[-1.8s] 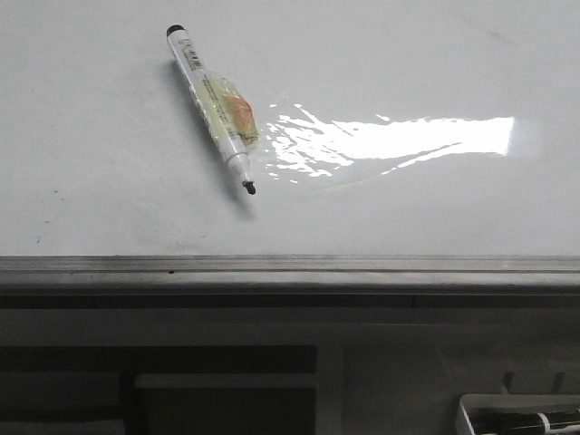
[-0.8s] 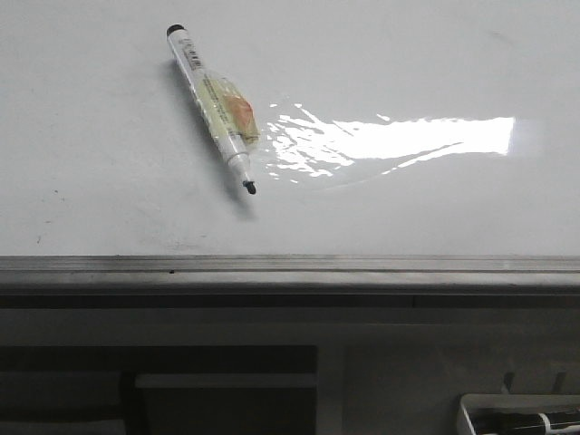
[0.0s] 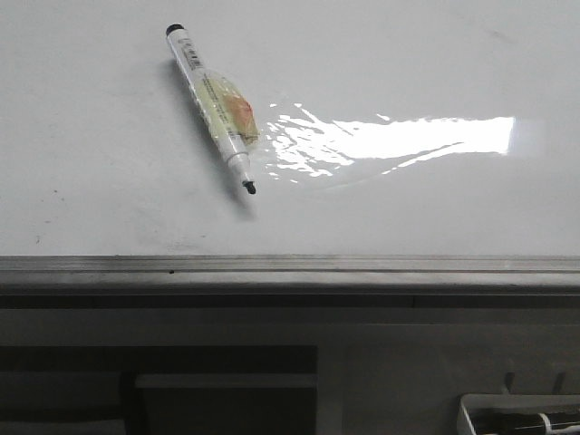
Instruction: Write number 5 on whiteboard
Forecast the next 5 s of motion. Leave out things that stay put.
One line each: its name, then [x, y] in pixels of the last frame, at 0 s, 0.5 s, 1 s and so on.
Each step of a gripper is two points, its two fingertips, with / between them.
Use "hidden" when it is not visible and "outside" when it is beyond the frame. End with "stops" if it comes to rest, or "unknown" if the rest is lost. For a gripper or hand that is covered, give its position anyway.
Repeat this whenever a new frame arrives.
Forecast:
white marker with taped red magnet: [213, 110] [213, 110] [213, 110] [212, 111] [217, 107] [251, 88] [270, 139] [285, 179] [279, 183] [273, 188] [308, 95]
left gripper: outside outside outside [221, 143]/[175, 175] [243, 185]/[222, 198] [241, 191]/[230, 191] [224, 246]/[225, 227] [211, 289]/[220, 256] [208, 293]/[216, 259] [204, 298]/[211, 263] outside
right gripper: outside outside outside outside outside outside outside [287, 103]/[320, 97] [254, 156]/[288, 144] [252, 181]/[283, 163] [294, 91]/[318, 82]

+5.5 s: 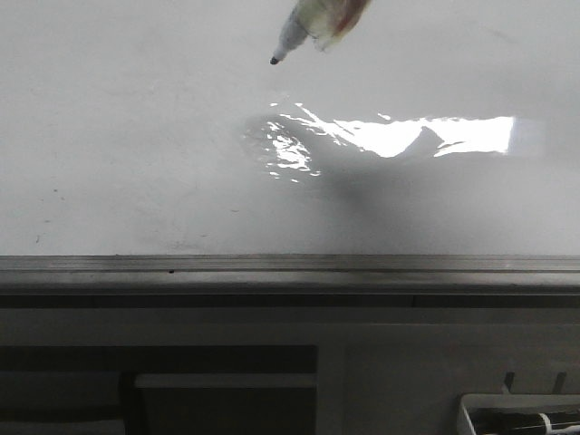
white marker with taped red magnet: [343, 2] [344, 25] [328, 56] [359, 59] [348, 110] [338, 100] [348, 30] [322, 19] [319, 27] [364, 20] [351, 9]
right gripper: [335, 0]/[353, 0] [328, 20]/[351, 11] [310, 48]/[333, 39] [341, 50]/[364, 42] [328, 105]/[352, 94] [318, 93]/[341, 83] [333, 18]/[356, 12] [307, 8]/[331, 4] [301, 19]/[324, 9] [347, 11]/[371, 4] [404, 3]/[428, 0]

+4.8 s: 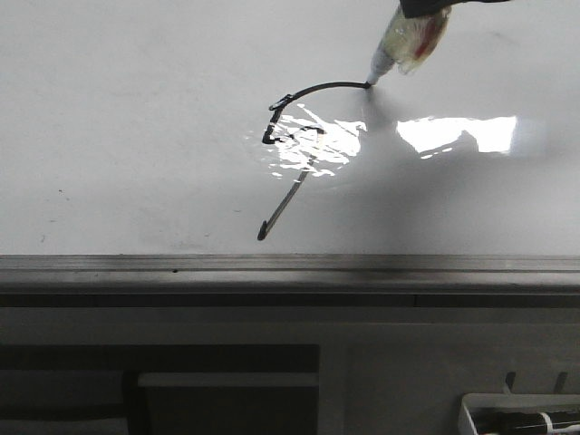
white marker with taped red magnet: [420, 14] [248, 1] [137, 1] [148, 1] [159, 2] [208, 2] [227, 45] [234, 52] [246, 54] [250, 46] [250, 43]
left gripper: outside outside outside outside outside [88, 108]/[107, 62] [168, 212]/[163, 148] [183, 213]/[176, 149] [219, 218]/[204, 169] [225, 211]/[215, 172] [218, 210]/[214, 175]
right gripper: [404, 3]/[428, 0] outside outside outside outside outside [208, 40]/[245, 18] [217, 45]/[254, 24] [230, 50]/[265, 27] [235, 41]/[269, 18] [235, 41]/[269, 18]

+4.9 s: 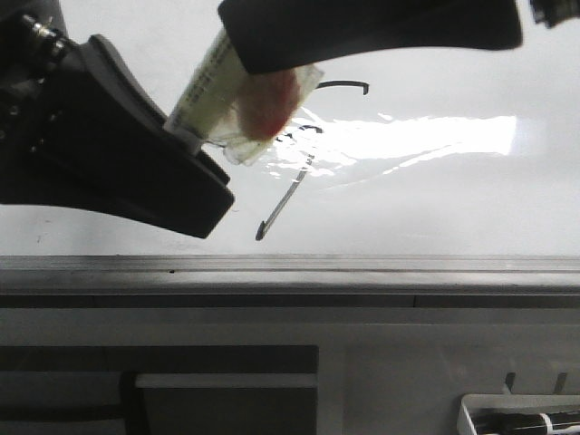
white marker with taped red magnet: [250, 48] [247, 23] [185, 14] [176, 46] [200, 92] [209, 116] [204, 119] stops
left gripper: [217, 216]/[217, 181] [222, 188]/[200, 150] [184, 126]/[161, 121] [191, 138]/[170, 141] [223, 178]/[204, 183] [255, 181]/[208, 194] [288, 169]/[198, 195] [226, 70]/[117, 119] [159, 0]/[52, 33] outside outside

